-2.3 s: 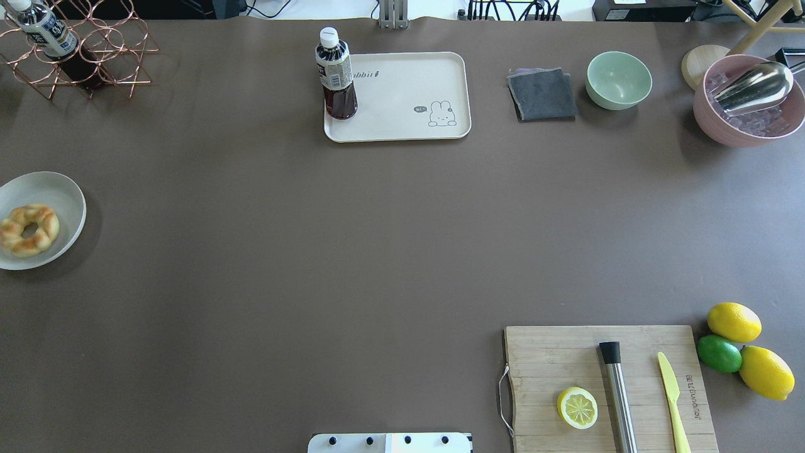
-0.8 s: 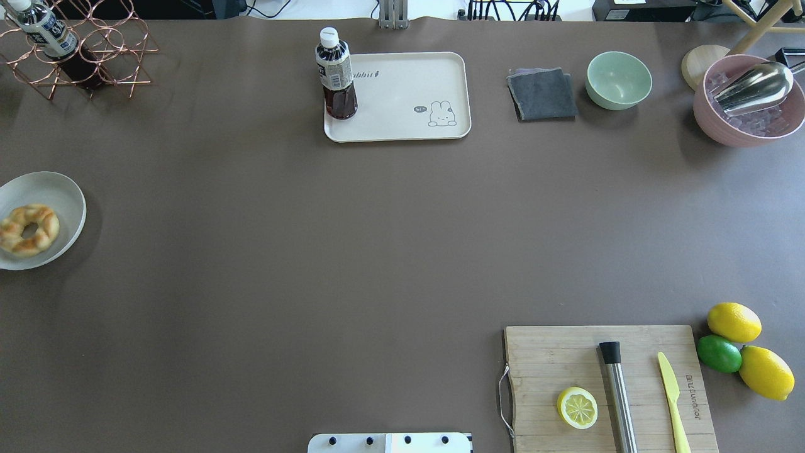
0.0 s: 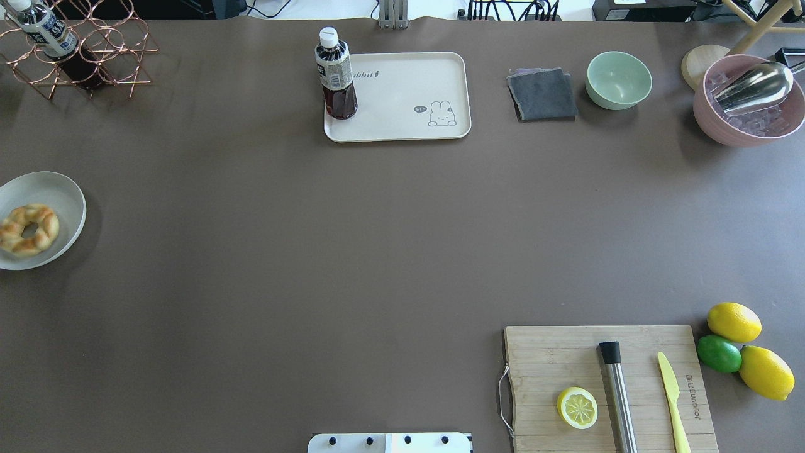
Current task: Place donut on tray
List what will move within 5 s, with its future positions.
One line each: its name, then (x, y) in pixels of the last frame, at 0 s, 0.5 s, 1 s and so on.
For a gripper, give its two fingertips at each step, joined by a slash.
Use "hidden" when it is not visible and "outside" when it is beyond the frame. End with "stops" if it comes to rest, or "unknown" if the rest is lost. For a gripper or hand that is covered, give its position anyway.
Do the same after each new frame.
white round plate: (31, 220) (55, 218) (78, 217) (135, 196) (260, 195) (321, 201) (375, 208) (380, 216) (385, 224) (385, 224) (386, 215)
golden twisted donut: (29, 230) (52, 229) (74, 227) (129, 206) (253, 204) (312, 210) (365, 217) (371, 225) (377, 233) (379, 217) (382, 192)
robot's left gripper: outside outside (23, 222)/(25, 222) (84, 203)/(86, 202) (208, 209)/(210, 208) (287, 215)/(289, 214) (318, 232)/(320, 230) (325, 242)/(327, 240) (326, 242)/(328, 241) (331, 242)/(333, 241) (323, 247)/(346, 233)
robot's right gripper: outside outside outside (741, 149)/(786, 162) (606, 149)/(652, 169) (499, 180)/(547, 202) (443, 218)/(492, 238) (429, 238)/(477, 256) (434, 244)/(463, 255) (446, 247)/(448, 247) (447, 236)/(449, 236)

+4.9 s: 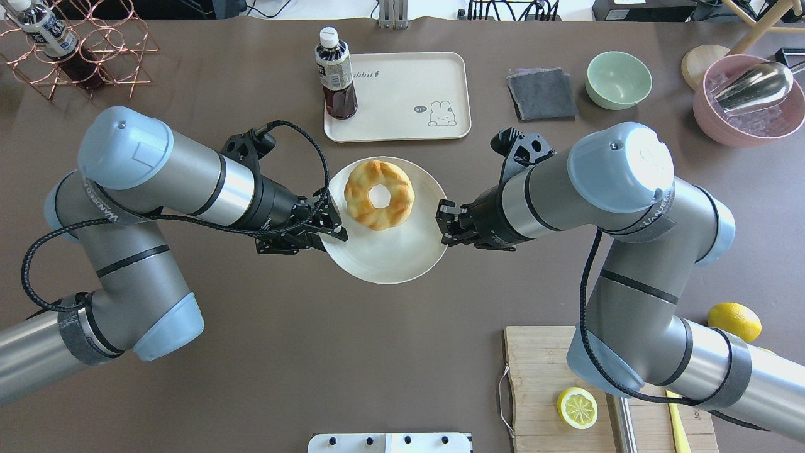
white round plate: (384, 220) (394, 202) (416, 187) (431, 166) (420, 129) (415, 92) (414, 76) stops
golden twisted donut: (379, 195) (394, 183) (416, 171) (432, 153) (423, 118) (422, 84) (423, 68) stops
robot's left gripper: (330, 244)/(343, 236) (303, 249)/(345, 222) (293, 244)/(337, 215) (269, 242)/(313, 211) (263, 242)/(307, 211) (259, 243)/(303, 213) (259, 243)/(302, 213) (259, 241)/(302, 211) (238, 232)/(281, 203) (135, 225)/(179, 208) (1, 228)/(47, 231)
robot's right gripper: (445, 239)/(447, 240) (453, 223)/(455, 224) (470, 208)/(471, 209) (480, 187)/(481, 188) (463, 151)/(464, 151) (450, 121)/(451, 122) (440, 107)/(441, 109) (426, 99)/(433, 112) (442, 79)/(473, 113) (556, 113)/(596, 135) (697, 159)/(742, 166)

